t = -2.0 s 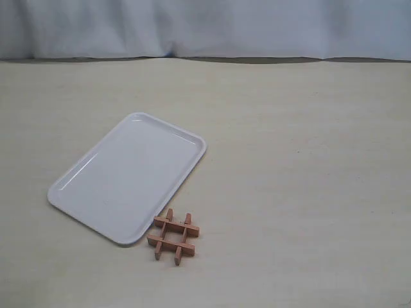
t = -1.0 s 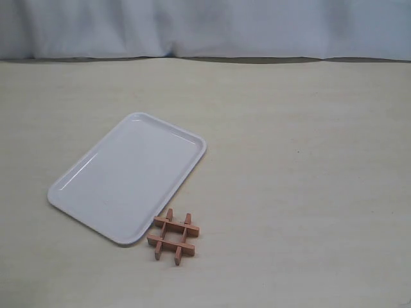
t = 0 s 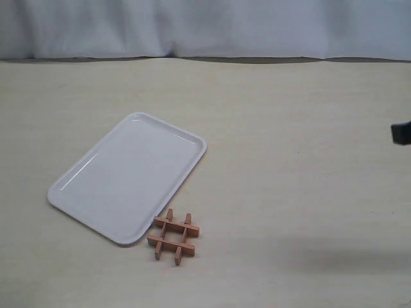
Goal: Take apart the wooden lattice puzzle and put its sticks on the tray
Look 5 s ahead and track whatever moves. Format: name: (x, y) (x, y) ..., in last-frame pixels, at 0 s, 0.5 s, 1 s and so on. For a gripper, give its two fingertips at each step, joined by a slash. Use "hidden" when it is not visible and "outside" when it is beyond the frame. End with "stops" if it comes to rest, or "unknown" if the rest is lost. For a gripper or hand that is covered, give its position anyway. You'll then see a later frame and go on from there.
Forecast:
notched wooden stick: (171, 245) (171, 245) (171, 245) (169, 244) (164, 242) (163, 242) (162, 241) (157, 237) (150, 217) (130, 167) (105, 162)
notched wooden stick: (177, 227) (177, 227) hidden hidden hidden (170, 225) hidden (166, 224) stops
notched wooden stick: (183, 239) (183, 239) hidden hidden hidden hidden hidden hidden (167, 235) stops
notched wooden stick: (164, 234) (164, 234) (164, 234) (162, 233) (158, 231) (157, 231) (156, 230) (152, 229) stops
robot's right gripper: outside (292, 154)/(294, 152) (203, 232)/(208, 218) (188, 272)/(193, 248) (183, 266)/(188, 242) (179, 261)/(184, 236) (175, 257)/(181, 233) (172, 256)/(179, 233) (170, 229)/(172, 225) (131, 174)/(134, 170) (117, 180)/(120, 177)

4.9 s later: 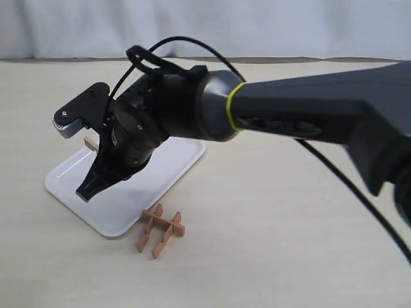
notched wooden stick: (105, 153) (103, 189) stops
notched wooden stick: (164, 223) (164, 223) (164, 223) (164, 223) (164, 222) (164, 221) (158, 210) (120, 132) (129, 151) (131, 155) (131, 155)
robot's right gripper: (115, 171)/(118, 168) (107, 187)/(132, 165) (161, 208)/(179, 180) (180, 247)/(194, 218) (177, 245)/(189, 219) (181, 233)/(183, 228) (177, 221)/(179, 216) (134, 146)/(136, 142) (114, 165)/(137, 140) (148, 197)/(181, 179) (156, 222)/(190, 214)

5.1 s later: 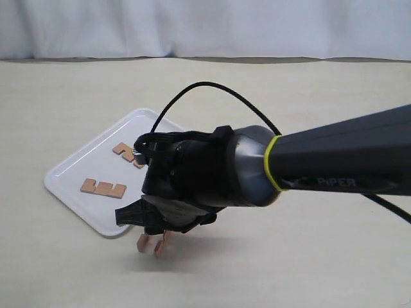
notched wooden stick: (166, 234) (166, 232) (170, 203) (163, 160) (146, 135) (136, 155) hidden (134, 159) (134, 159) (134, 159) hidden
notched wooden stick: (150, 228) (150, 228) (150, 228) (150, 228) (150, 228) (150, 228) (150, 228) (150, 228) (161, 219) (162, 182) (155, 157)
robot's right gripper: (161, 221)/(195, 215) (163, 221)/(196, 216) (172, 220)/(176, 219) (156, 140)/(161, 139) (136, 120)/(140, 119) (117, 123)/(150, 117) (151, 207)/(186, 190) (134, 216)/(170, 209) (156, 221)/(160, 220) (160, 184)/(165, 182) (147, 143)/(151, 142)

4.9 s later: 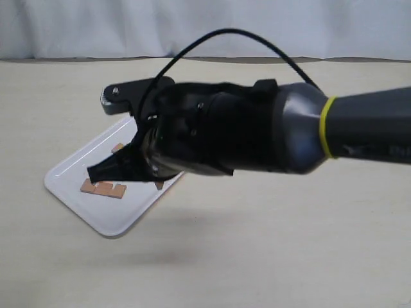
notched wooden stick: (155, 167) (155, 134) (154, 154) stops
robot's right gripper: (146, 164)/(150, 163) (150, 133)/(154, 132) (142, 131)/(170, 126) (189, 185)/(192, 183) (238, 183)/(240, 182) outside outside outside outside outside outside

